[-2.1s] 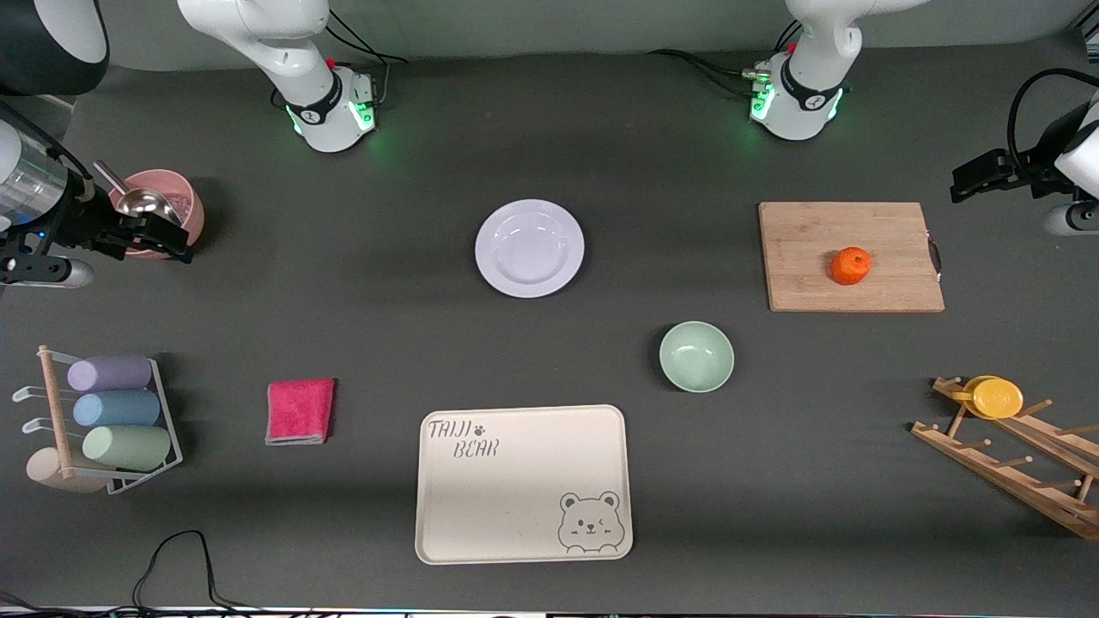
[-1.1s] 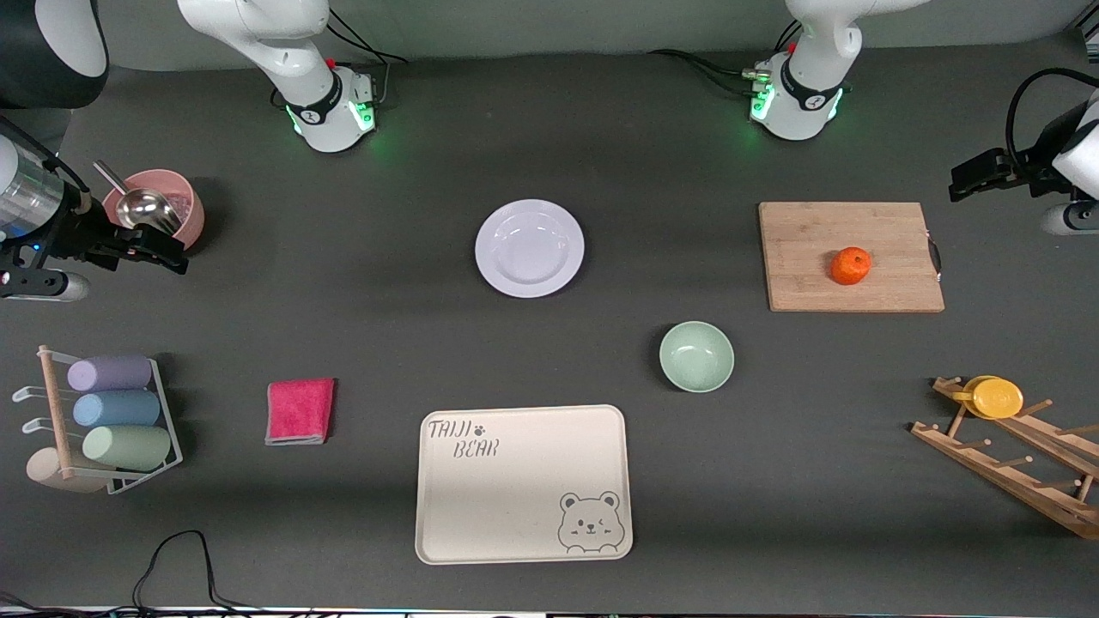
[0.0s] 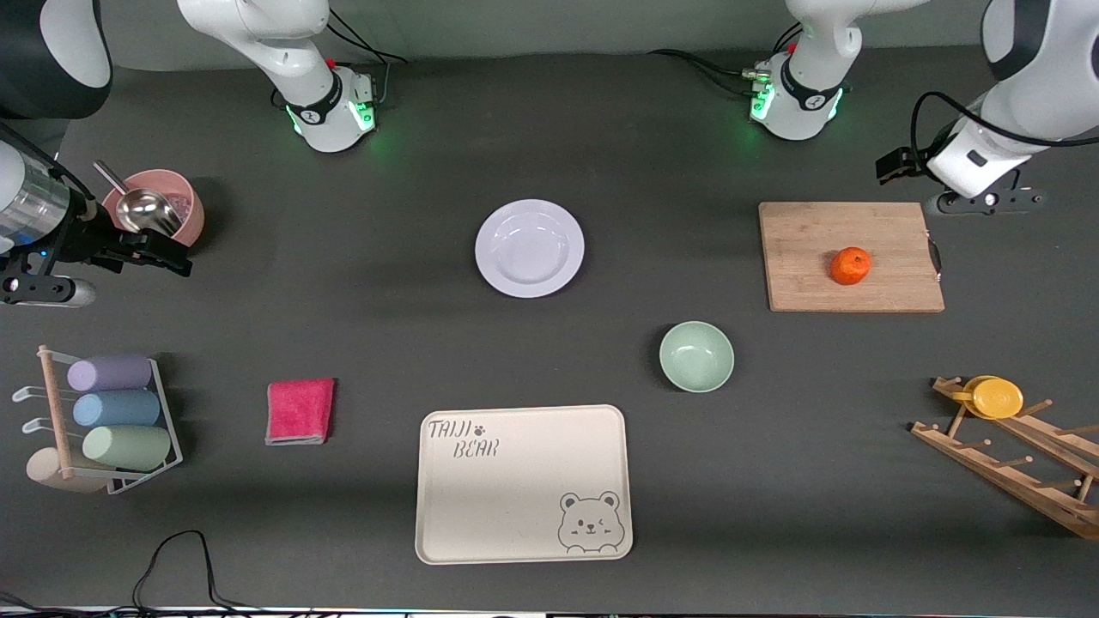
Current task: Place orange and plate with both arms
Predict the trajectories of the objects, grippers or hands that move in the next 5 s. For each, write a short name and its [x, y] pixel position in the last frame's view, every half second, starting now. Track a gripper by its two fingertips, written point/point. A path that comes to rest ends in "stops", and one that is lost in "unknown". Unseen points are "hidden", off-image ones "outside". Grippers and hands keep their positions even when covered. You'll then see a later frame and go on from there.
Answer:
orange: [850, 266] [850, 266] [850, 266] [849, 267] [847, 268] [852, 266] [887, 243] [957, 206] [893, 240] hidden hidden
robot's left gripper: [884, 179]/[944, 176] [857, 222]/[908, 220] [838, 244]/[886, 242] [826, 255]/[871, 254] [824, 266]/[864, 265] [831, 267]/[863, 266] [868, 242]/[904, 240] [935, 201]/[985, 200] [850, 238]/[899, 234] [658, 251]/[699, 237] [537, 227]/[572, 218]
robot's right gripper: [123, 267]/[186, 270] [127, 272]/[188, 277] [128, 281]/[188, 289] [142, 282]/[199, 290] [142, 282]/[192, 291] [156, 285]/[205, 294] [181, 289]/[226, 296] [199, 295]/[240, 302] [239, 290]/[276, 295] [267, 292]/[295, 299] [294, 287]/[315, 293]

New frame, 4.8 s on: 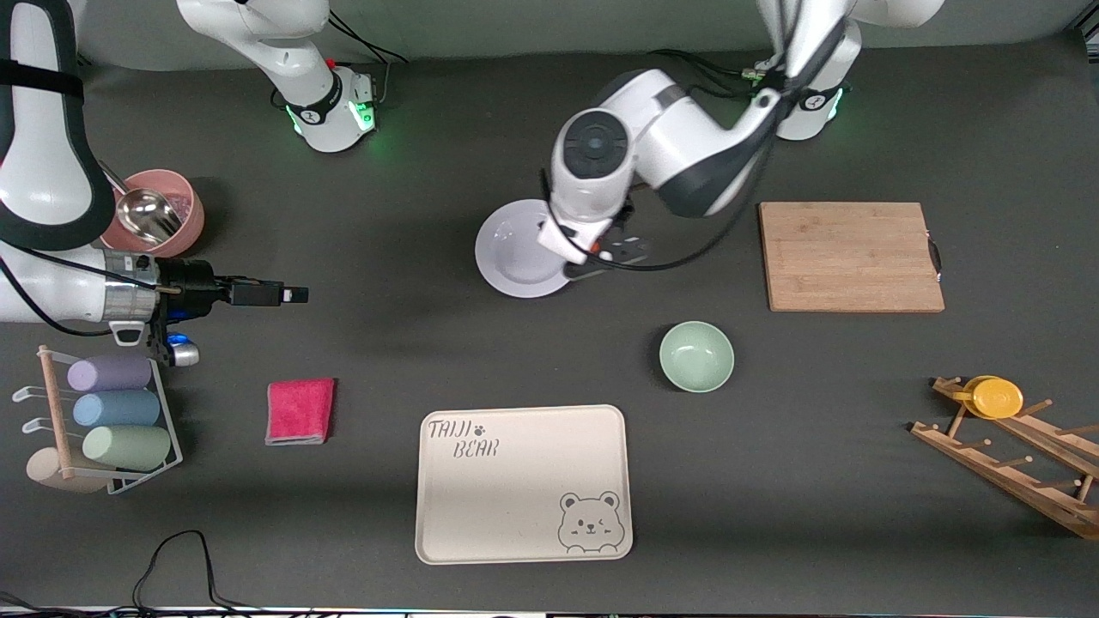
orange: hidden [539, 232] [534, 250] [527, 251] hidden hidden hidden [525, 251] stops
robot's left gripper: [562, 238]/[598, 227] [517, 226]/[549, 219] [515, 247]/[546, 240] [509, 252]/[551, 241] [577, 265]/[626, 254] [729, 276]/[791, 270] [854, 250]/[923, 244] [965, 226]/[1042, 216] [938, 216]/[1015, 210] [931, 225]/[1006, 220] [936, 227]/[1010, 221]
robot's right gripper: [285, 288]/[308, 294] [314, 289]/[331, 290] [346, 291]/[361, 287] [374, 286]/[388, 279] [402, 282]/[414, 269] [443, 281]/[459, 268] [447, 279]/[463, 262] [472, 271]/[487, 255] [479, 269]/[494, 252] [492, 265]/[504, 251] [500, 260]/[501, 258]

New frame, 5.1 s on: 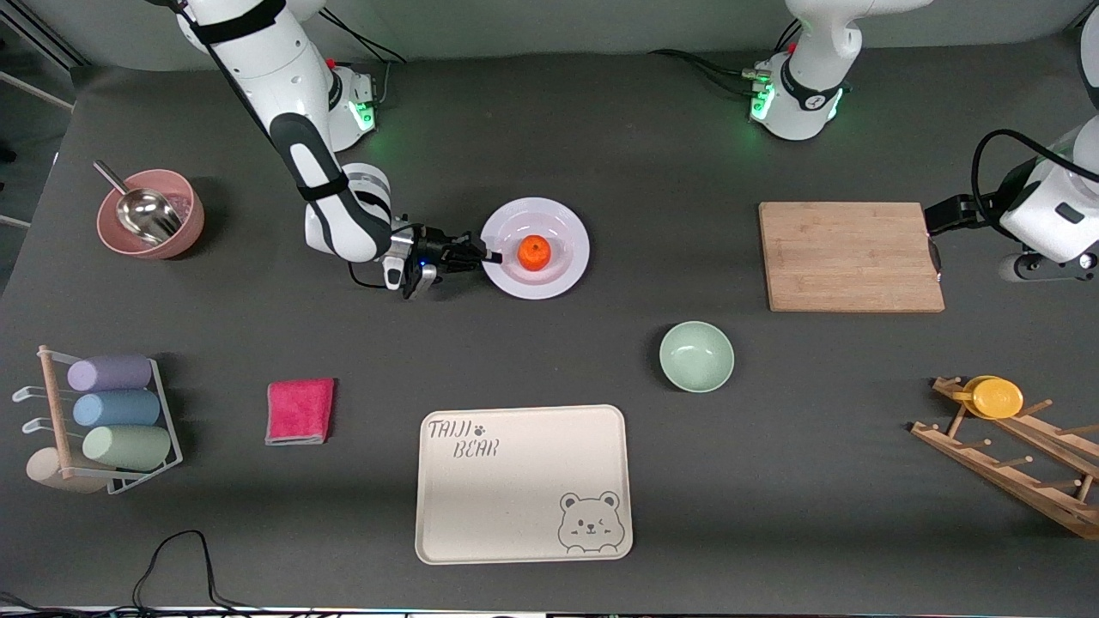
orange: [534, 252] [536, 268] [537, 305] [533, 368] [509, 447] [501, 484] [506, 483] stops
pale lavender plate: [534, 247] [538, 262] [541, 298] [536, 361] [512, 441] [504, 477] [509, 477] stops
robot's right gripper: [500, 260]/[501, 258] [503, 271]/[504, 269] [499, 307]/[500, 306] [491, 370]/[493, 369] [466, 453]/[467, 452] [461, 486]/[462, 486] [469, 480]/[471, 480] [470, 480]/[475, 480] [443, 480]/[469, 476] [394, 479]/[430, 470] [271, 415]/[315, 405]

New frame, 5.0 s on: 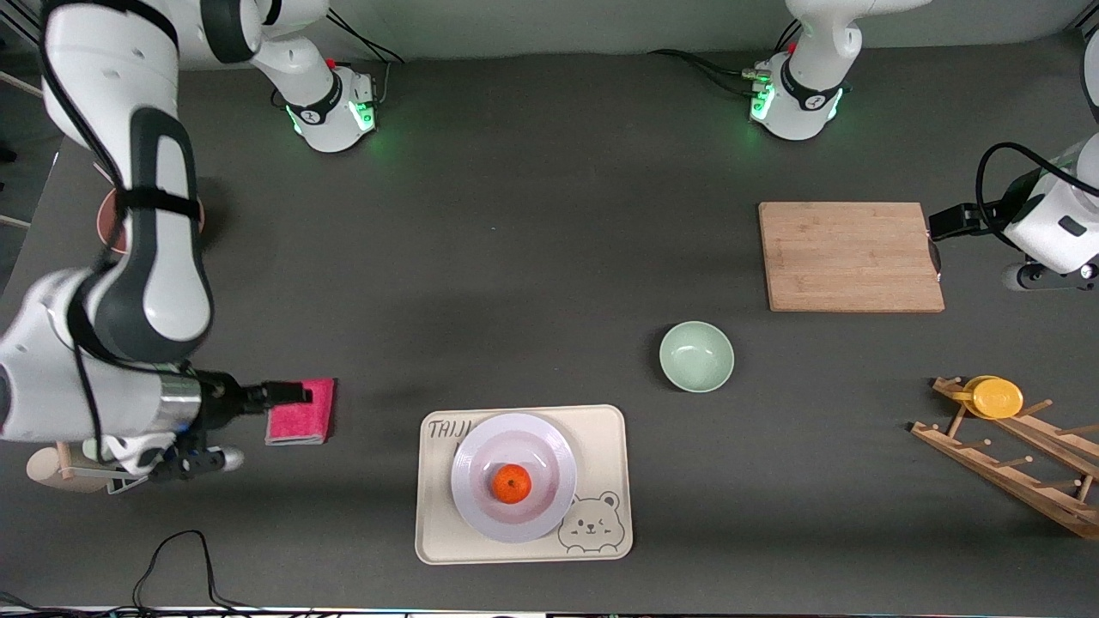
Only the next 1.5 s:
robot's left gripper: [937, 234]/[1010, 228] [936, 227]/[1009, 222] [954, 224]/[1029, 217] [948, 224]/[1022, 217]
robot's right gripper: [264, 406]/[309, 397] [187, 319]/[244, 315] [152, 274]/[211, 270] [152, 252]/[214, 250]

